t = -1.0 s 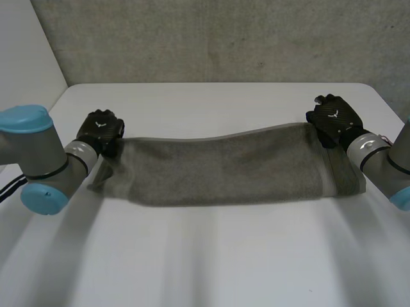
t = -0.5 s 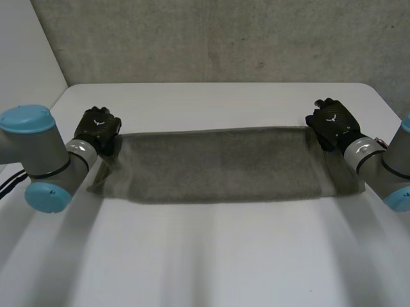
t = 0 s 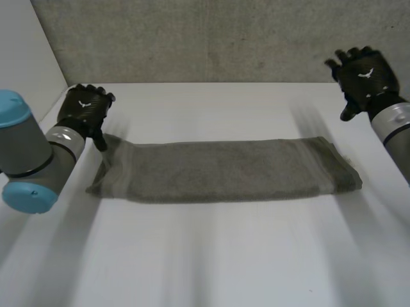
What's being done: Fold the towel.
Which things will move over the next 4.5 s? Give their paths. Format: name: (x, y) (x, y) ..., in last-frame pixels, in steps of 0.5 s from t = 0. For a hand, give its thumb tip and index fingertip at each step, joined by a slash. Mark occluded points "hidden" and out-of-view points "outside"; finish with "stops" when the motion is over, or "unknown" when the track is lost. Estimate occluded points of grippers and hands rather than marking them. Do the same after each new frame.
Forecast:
grey towel: (224, 170) (224, 170) (223, 170) (272, 173) (233, 178) (227, 181) (225, 182) (209, 181) (187, 185) (187, 186)
left robot hand: (103, 148)/(113, 98) (104, 179)/(113, 123) (104, 182)/(114, 127) (102, 183)/(110, 127) (107, 179)/(117, 122) (148, 194)/(160, 139) (172, 204)/(184, 150) (145, 178)/(152, 121) (121, 165)/(123, 109) (155, 195)/(158, 143)
right robot hand: (344, 118)/(327, 62) (347, 185)/(325, 144) (343, 189)/(337, 163) (404, 125)/(392, 102) (209, 178)/(192, 160) (246, 198)/(229, 169) (296, 196)/(281, 168) (258, 171)/(245, 146) (177, 197)/(161, 167) (206, 205)/(194, 161)

